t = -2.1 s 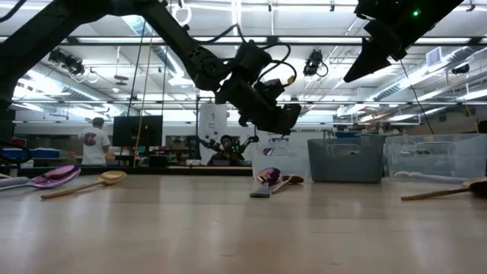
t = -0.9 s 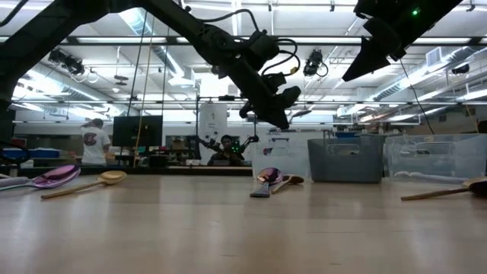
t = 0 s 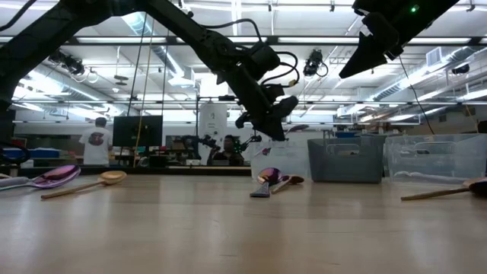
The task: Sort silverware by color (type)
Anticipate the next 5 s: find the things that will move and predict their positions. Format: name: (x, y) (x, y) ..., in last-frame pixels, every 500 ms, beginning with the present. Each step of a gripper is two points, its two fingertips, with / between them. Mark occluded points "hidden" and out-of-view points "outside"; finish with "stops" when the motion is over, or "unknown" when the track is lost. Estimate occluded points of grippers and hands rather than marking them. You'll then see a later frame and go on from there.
iridescent metal spoon: (281, 139) (280, 140) (275, 148) (275, 158) (275, 166) (275, 166) (275, 166) (275, 166) (275, 166) hidden hidden
iridescent metal spoon: (266, 183) (266, 183) (266, 183) (266, 183) (266, 183) (266, 183) (266, 183) (266, 183) (266, 183) (244, 183) (230, 183)
robot's left gripper: (282, 141)/(284, 141) (281, 142)/(283, 142) (276, 147)/(278, 147) (276, 147)/(279, 147) (276, 126)/(282, 125) (251, 124)/(258, 124) (245, 152)/(256, 152) (272, 157)/(286, 155) (282, 168)/(296, 167) (280, 186)/(294, 186) (286, 191)/(287, 191)
robot's right gripper: (341, 76)/(343, 77) (341, 76)/(343, 77) (341, 76)/(343, 77) (341, 76)/(343, 77) (342, 78)/(344, 78) (351, 86)/(352, 86) (350, 85)/(351, 85) (344, 80)/(345, 80) stops

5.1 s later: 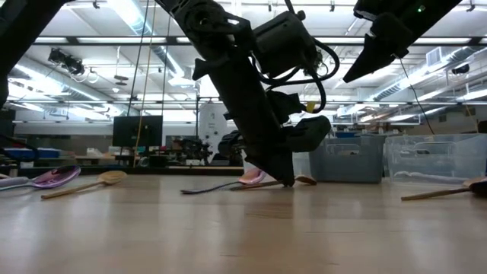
wooden spoon: (276, 183) (293, 158) (318, 125) (321, 98) (329, 64) (329, 57) (331, 52) (333, 46) (335, 42) (335, 43) (335, 49)
robot's left gripper: (285, 191)/(287, 191) (306, 154)/(308, 154) (328, 121)/(330, 120) (329, 89)/(331, 88) (335, 45)/(337, 43) (337, 38)/(338, 37) (336, 35)/(338, 34) (335, 25)/(337, 24) (345, 11)/(347, 10) (344, 14)/(347, 10) (325, 29)/(342, 22)
robot's right gripper: (345, 80)/(345, 81) (351, 79)/(352, 79) (362, 68)/(363, 69) (360, 67)/(361, 69) (342, 58)/(343, 61) (327, 53)/(329, 56) (329, 51)/(331, 53) (333, 52)/(336, 53) (330, 42)/(332, 44) (332, 44)/(332, 45) (333, 45)/(333, 45)

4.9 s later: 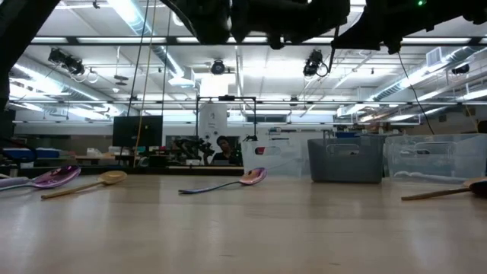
iridescent metal spoon: (228, 183) (228, 183) (228, 183) (228, 183) (228, 183) (228, 183) (228, 183) (228, 183) (224, 182) (219, 182) (249, 144)
wooden spoon: (335, 43) (336, 70) (337, 96) (340, 126) (340, 143) (337, 161) (335, 173) stops
robot's left gripper: (329, 27)/(346, 19) (307, 48)/(321, 43) (288, 68)/(302, 67) (288, 68)/(302, 66) (289, 67)/(303, 66) (289, 67)/(302, 66) (275, 92)/(288, 90) (237, 146)/(251, 147) (230, 181)/(243, 184) (227, 189)/(228, 189) (243, 157)/(243, 157)
robot's right gripper: (333, 45)/(333, 45) (333, 54)/(333, 54) (331, 100)/(332, 101) (340, 142)/(341, 143) (340, 162)/(341, 163) (335, 157)/(339, 161) (328, 134)/(331, 137) (325, 86)/(327, 89) (324, 73)/(325, 77) (326, 67)/(326, 71) (328, 68)/(328, 72)

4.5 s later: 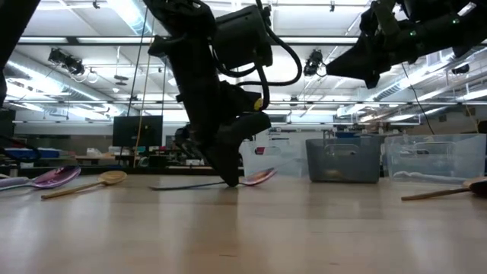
iridescent metal spoon: (219, 182) (249, 144) (268, 116) (275, 114) (280, 133) (280, 146) (278, 160) stops
robot's left gripper: (227, 189)/(228, 189) (243, 157)/(243, 157) (273, 110)/(273, 110) (284, 107)/(286, 107) (285, 131)/(286, 131) (288, 144)/(290, 143) (284, 144)/(289, 144) (254, 125)/(261, 125) (226, 116)/(231, 119) (178, 135)/(182, 142) (116, 145)/(122, 151)
robot's right gripper: (326, 67)/(326, 71) (328, 68)/(328, 72) (329, 72)/(329, 75) (329, 72)/(329, 76) (327, 89)/(327, 92) (327, 95)/(327, 97) (327, 94)/(327, 97) (331, 94)/(332, 96) (342, 79)/(344, 82) (344, 76)/(344, 79) (343, 74)/(343, 77)

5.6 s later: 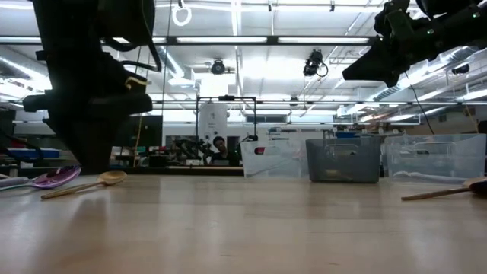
light wooden spoon: (88, 185) (83, 185) (84, 184) (178, 158) (229, 115) (270, 68) (297, 39) (300, 36) (303, 34) (309, 49) (318, 91)
robot's left gripper: (91, 167)/(103, 170) (91, 187)/(102, 191) (117, 183)/(118, 183) (199, 153)/(200, 153) (274, 98)/(275, 97) (293, 44)/(294, 43) (300, 25)/(301, 24) (306, 10)/(307, 8) (308, 7)/(309, 5) (285, 25)/(295, 13) (271, 45)/(280, 37)
robot's right gripper: (343, 74)/(343, 77) (343, 74)/(343, 77) (343, 74)/(343, 77) (343, 74)/(343, 77) (342, 69)/(342, 73) (324, 59)/(324, 64) (308, 44)/(307, 52) (291, 25)/(290, 34) (291, 31)/(291, 33) (293, 47)/(294, 49) (306, 103)/(307, 104)

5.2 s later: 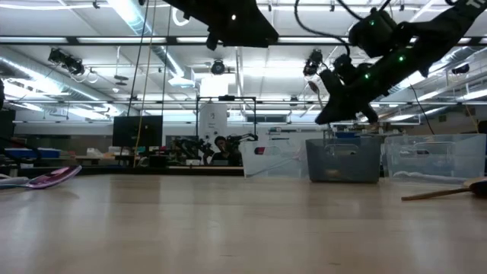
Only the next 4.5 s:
iridescent metal spoon: (37, 181) (37, 181) (37, 181) (37, 181) (37, 181) (37, 181) (37, 181) (40, 182) (83, 175) (176, 155)
light wooden spoon: (321, 107) (344, 139) (341, 173) stops
robot's left gripper: (269, 44)/(278, 37) (268, 46)/(277, 38) (261, 61)/(269, 54) (204, 112)/(214, 104) (104, 125)/(119, 123) outside/(18, 152) outside/(5, 185) outside/(1, 196) (78, 170)/(79, 170) (197, 145)/(198, 145)
robot's right gripper: (316, 121)/(317, 122) (341, 151)/(343, 151) (342, 152)/(347, 155) (322, 133)/(327, 136) (321, 103)/(324, 107) (323, 88)/(326, 92) (324, 85)/(326, 90) (329, 87)/(330, 91) (328, 88)/(330, 92) (324, 88)/(326, 91)

